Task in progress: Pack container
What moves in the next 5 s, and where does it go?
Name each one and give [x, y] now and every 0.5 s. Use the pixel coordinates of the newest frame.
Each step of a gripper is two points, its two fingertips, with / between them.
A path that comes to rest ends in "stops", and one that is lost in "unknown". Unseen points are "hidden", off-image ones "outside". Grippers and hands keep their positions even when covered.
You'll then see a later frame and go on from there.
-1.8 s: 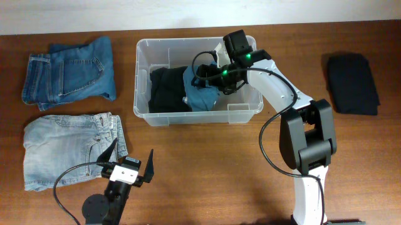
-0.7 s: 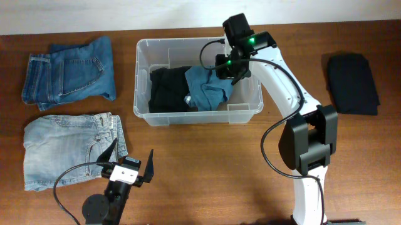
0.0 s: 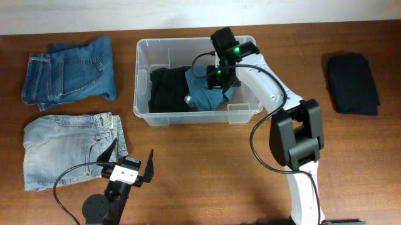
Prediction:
folded black garment: [353, 84] [353, 84] [353, 84] [353, 84] [353, 84] [353, 84] [353, 84] [353, 84] [353, 84] [353, 84] [344, 88]
robot's right gripper: [215, 85]/[216, 85] [207, 89]/[207, 89] [202, 94]/[202, 94] [191, 87]/[199, 87] [185, 52]/[215, 50] [264, 40]/[297, 47] [334, 44]/[364, 61] [360, 60]/[360, 60] [363, 77]/[363, 77] [351, 91]/[351, 91] [335, 99]/[335, 99]

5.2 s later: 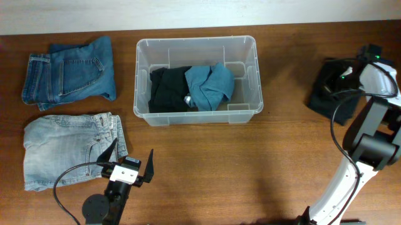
folded black garment: [336, 91] [328, 91] [328, 91] [328, 91] [328, 91] [328, 91] [328, 91] [328, 91] [327, 91] [324, 92] [332, 74]
robot's right gripper: [318, 94]/[318, 94] [313, 68]/[324, 83] [350, 84]/[369, 103] [336, 86]/[356, 102] [332, 91]/[352, 107] [333, 89]/[353, 105] [327, 90]/[347, 105] [326, 86]/[344, 101] [327, 86]/[341, 100] [332, 93]/[332, 94] [342, 77]/[342, 77]

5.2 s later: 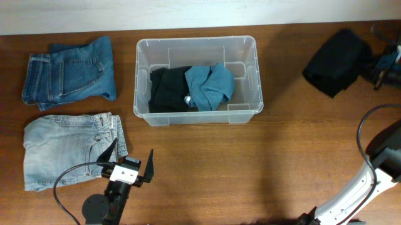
folded black garment: [338, 63] [261, 39] [209, 66] [213, 70] [217, 75] [221, 78] [224, 81] stops
robot's right gripper: [351, 57]/[351, 57] [268, 42]/[268, 42] [213, 63]/[214, 63] [220, 68]/[221, 68] [218, 70]/[219, 70] [216, 70]/[240, 74] [224, 59]/[251, 60] [220, 76]/[221, 76] [222, 79]/[222, 79] [217, 90]/[218, 90] [213, 87]/[213, 87]

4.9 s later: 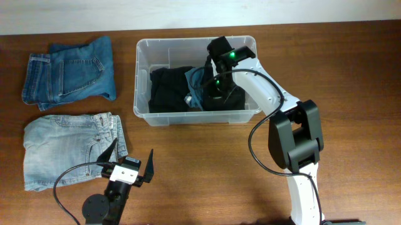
robot's left gripper: [117, 141]/[150, 151] [117, 141]/[150, 151] [117, 141]/[150, 151] [117, 141]/[150, 151] [117, 141]/[150, 151] [116, 141]/[150, 151] [109, 138]/[145, 146] [83, 134]/[126, 139] [72, 97]/[116, 101] outside/[33, 97] [8, 148]/[42, 136]
robot's right gripper: [217, 98]/[217, 98] [208, 61]/[209, 61] [208, 70]/[209, 70] [242, 36]/[276, 39] [342, 63]/[372, 83] [346, 68]/[374, 89] stops

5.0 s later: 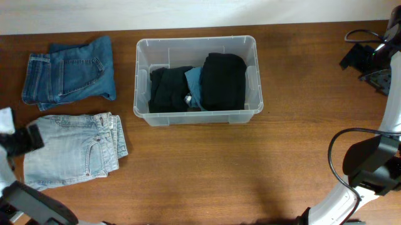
light blue folded jeans: [73, 150] [73, 150] [73, 150] [73, 150] [74, 150] [76, 149] [77, 144] [68, 124] [46, 80] [108, 50] [208, 45]
robot's left gripper: [7, 151]/[41, 139] [23, 164]/[52, 153] [18, 163]/[48, 153] [26, 165]/[55, 155] [31, 162]/[57, 151] [42, 158]/[56, 151] [50, 154]/[51, 153] [35, 122]/[36, 121] [1, 76]/[3, 76] [116, 27]/[119, 28] [211, 26]/[213, 27]

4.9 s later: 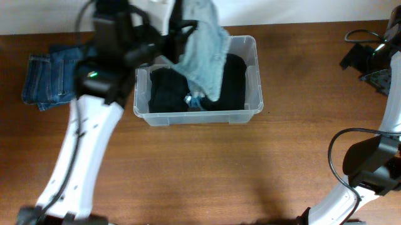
light blue folded jeans: [199, 44] [230, 48] [231, 56] [221, 65] [220, 62] [225, 51] [246, 41] [260, 39] [261, 44] [252, 51] [233, 55]
robot's left gripper: [198, 25]/[199, 26] [235, 31]/[236, 32] [237, 41]/[238, 42] [223, 61]/[225, 61] [217, 58]/[219, 58] [228, 25]/[230, 26] [257, 24]/[259, 25] [272, 19]/[274, 20] [270, 29]/[272, 30] [253, 35]/[255, 35] [221, 36]/[223, 37]

